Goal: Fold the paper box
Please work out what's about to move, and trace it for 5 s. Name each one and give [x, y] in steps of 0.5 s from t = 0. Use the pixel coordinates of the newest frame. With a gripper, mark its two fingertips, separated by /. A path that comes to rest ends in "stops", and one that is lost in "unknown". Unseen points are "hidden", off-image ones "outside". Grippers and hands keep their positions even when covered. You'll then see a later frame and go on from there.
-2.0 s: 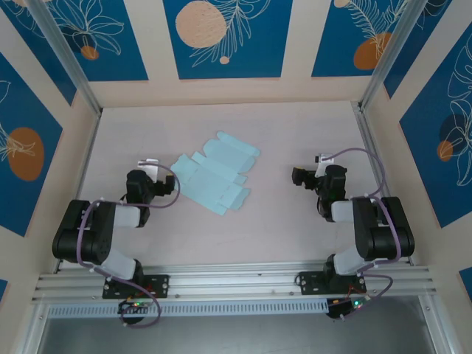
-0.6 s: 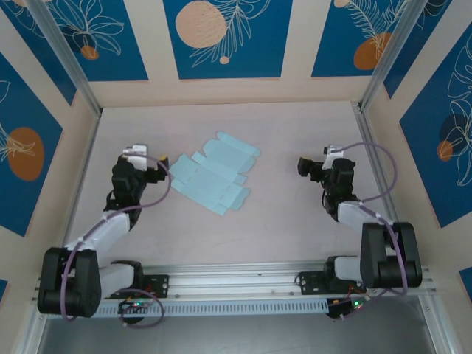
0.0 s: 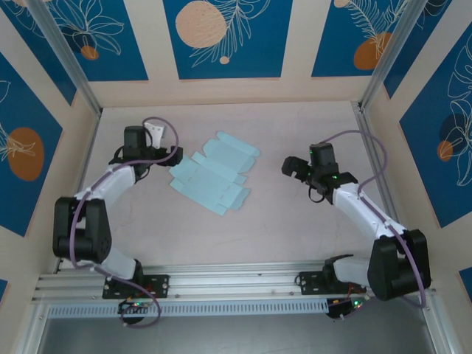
light blue paper box: [215, 173] [215, 173] [224, 167] [247, 159] [253, 143] [258, 155] [262, 152] [262, 162] [266, 158] [260, 157] [254, 159]
robot's left gripper: [156, 147]/[179, 151] [171, 161]/[187, 164] [189, 170]/[189, 170] [208, 144]/[208, 144] [217, 131]/[217, 131] [218, 136]/[218, 136] [219, 138]/[219, 138] [215, 120]/[218, 145] [197, 143]/[209, 164] [214, 143]/[219, 160] [218, 148]/[218, 148]
robot's right gripper: [289, 165]/[312, 174] [276, 173]/[300, 182] [271, 175]/[295, 182] [245, 137]/[263, 130] [228, 122]/[237, 110] [226, 132]/[232, 116] [225, 135]/[230, 120] [227, 129]/[227, 129] [248, 116]/[248, 116] [246, 118]/[246, 118] [250, 116]/[251, 116]

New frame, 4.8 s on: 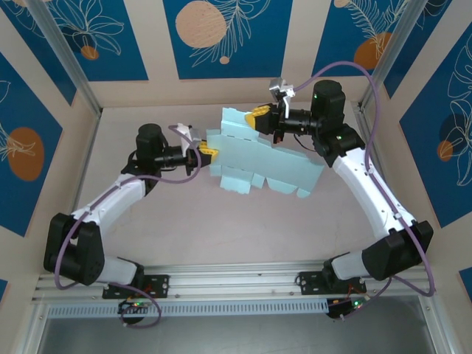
light blue paper box: [259, 155] [247, 166] [235, 177] [236, 184] [240, 166] [240, 158] [239, 155] [239, 152] [240, 151] [241, 154] [243, 157]
robot's left gripper: [218, 150]/[219, 153] [218, 140]/[218, 141] [220, 150]/[220, 150] [232, 153]/[232, 153] [233, 135]/[233, 135] [235, 125]/[235, 125] [236, 129]/[236, 129] [237, 128]/[237, 128] [238, 131]/[238, 131] [244, 131]/[245, 133] [247, 136]/[247, 136]
robot's right gripper: [247, 117]/[247, 117] [252, 134]/[263, 126] [274, 132]/[293, 132] [281, 139]/[291, 146] [270, 128]/[275, 136] [263, 120]/[271, 125] [266, 109]/[275, 114] [254, 120]/[263, 126] [252, 118]/[265, 127] [257, 123]/[271, 133] [256, 124]/[268, 134]

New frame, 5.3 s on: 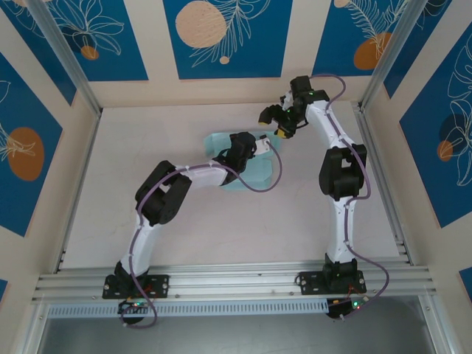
light blue paper box: [244, 159] [244, 160] [244, 160] [245, 156] [248, 158] [253, 161] [254, 164] [254, 164] [253, 164] [251, 165] [254, 172]
robot's left gripper: [247, 136]/[247, 136] [246, 136]/[246, 136] [245, 134]/[245, 134] [246, 134]/[246, 134] [247, 134]/[247, 137] [241, 128]/[250, 145] [195, 127]/[211, 134] [212, 149]/[223, 152] [215, 154]/[220, 156] [223, 151]/[223, 151] [228, 150]/[228, 150]
robot's right gripper: [261, 124]/[275, 133] [281, 131]/[293, 139] [254, 124]/[267, 132] [252, 130]/[267, 139] [252, 134]/[256, 137] [254, 134]/[256, 136] [260, 135]/[264, 138] [266, 132]/[271, 135] [278, 133]/[283, 137] [279, 146]/[283, 149] [275, 146]/[280, 151]

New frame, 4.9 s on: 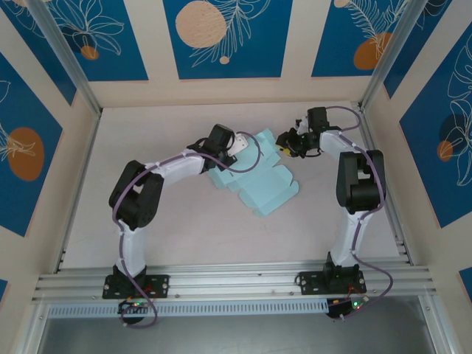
light blue paper box: [254, 173] [254, 167] [254, 166] [254, 162] [256, 163] [255, 161] [255, 162] [254, 165] stops
robot's left gripper: [228, 152]/[228, 152] [228, 149]/[228, 149] [228, 149]/[228, 149] [236, 143]/[236, 143] [243, 142]/[243, 142] [243, 144]/[243, 144] stops
robot's right gripper: [275, 144]/[280, 149] [273, 150]/[280, 155] [266, 149]/[273, 153] [263, 151]/[267, 153] [271, 160]/[276, 163] [296, 141]/[301, 145] [285, 131]/[288, 136] [279, 140]/[282, 145] [277, 144]/[280, 148] [270, 139]/[272, 143] [274, 152]/[277, 156]

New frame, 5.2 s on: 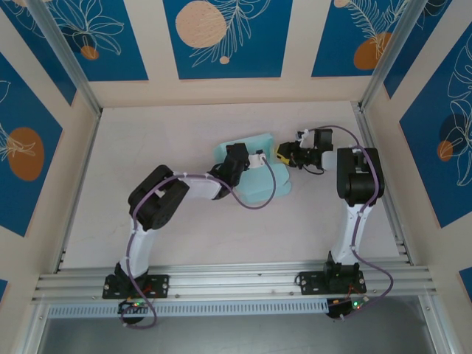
light blue paper box: [254, 167] [257, 177] [257, 175] [259, 173] [262, 171] [265, 173] [268, 173] [266, 167] [265, 164] stops
robot's left gripper: [243, 146]/[243, 146] [242, 151]/[242, 151] [243, 149]/[243, 149] [248, 146]/[248, 146] [251, 149]/[251, 149] [254, 153]/[254, 153] [260, 150]/[260, 150] [261, 145]/[261, 145] [259, 144]/[259, 144] [258, 145]/[258, 145] [252, 144]/[252, 144]
robot's right gripper: [274, 151]/[277, 155] [271, 150]/[275, 154] [271, 150]/[275, 154] [274, 147]/[279, 151] [276, 148]/[283, 152] [277, 150]/[286, 154] [282, 150]/[291, 153] [283, 149]/[292, 153] [293, 145]/[303, 149] [301, 153]/[309, 159] [285, 145]/[294, 148]

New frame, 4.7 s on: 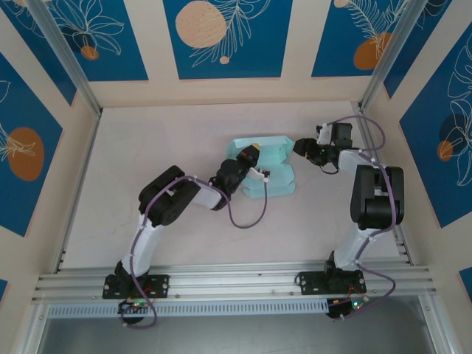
light blue paper box: [263, 164] [262, 163] [259, 161] [256, 156] [255, 155] [255, 154] [256, 152] [258, 150] [258, 146] [257, 145] [254, 145]
robot's left gripper: [256, 145]/[256, 145] [252, 144]/[252, 144] [249, 141]/[249, 141] [246, 139]/[246, 139] [244, 137]/[244, 137] [243, 136]/[243, 136] [243, 136]/[243, 136] [245, 137]/[245, 137] [246, 144]/[246, 144] [249, 146]/[249, 146] [264, 108]/[270, 120]
robot's right gripper: [293, 148]/[302, 153] [283, 146]/[292, 150] [295, 137]/[302, 141] [284, 136]/[292, 140] [276, 135]/[284, 139] [271, 136]/[279, 140] [267, 136]/[275, 139] [263, 135]/[273, 137] [264, 131]/[274, 133] [264, 139]/[274, 141] [267, 139]/[277, 141]

